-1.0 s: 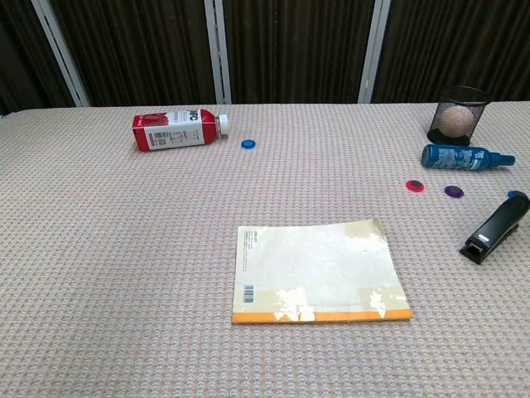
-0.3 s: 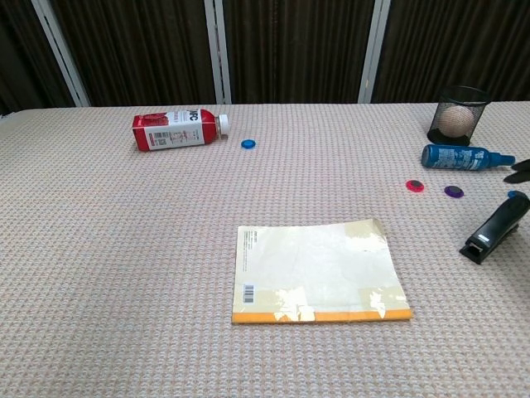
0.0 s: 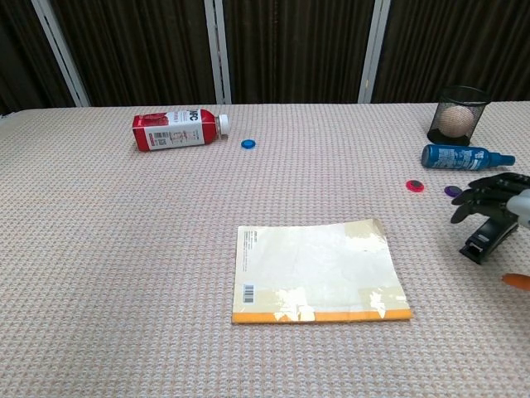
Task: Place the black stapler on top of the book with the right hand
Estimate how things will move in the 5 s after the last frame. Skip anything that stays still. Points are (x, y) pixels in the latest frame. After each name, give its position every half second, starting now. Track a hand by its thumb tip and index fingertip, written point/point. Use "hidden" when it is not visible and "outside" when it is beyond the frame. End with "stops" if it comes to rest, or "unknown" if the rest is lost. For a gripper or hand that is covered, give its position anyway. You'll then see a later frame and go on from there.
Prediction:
black stapler: (495, 228) (495, 228) (496, 228) (509, 234) (510, 239) (473, 249) (396, 246) (346, 251) (332, 269) stops
right hand: (503, 278)/(451, 221) (490, 276)/(440, 230) (506, 266)/(468, 235) (510, 256)/(491, 239) (504, 259)/(492, 241) (466, 271)/(458, 255) (390, 269)/(383, 253) (356, 266)/(323, 224) (382, 262)/(312, 183) (464, 212)/(412, 126) (528, 170)/(505, 87)

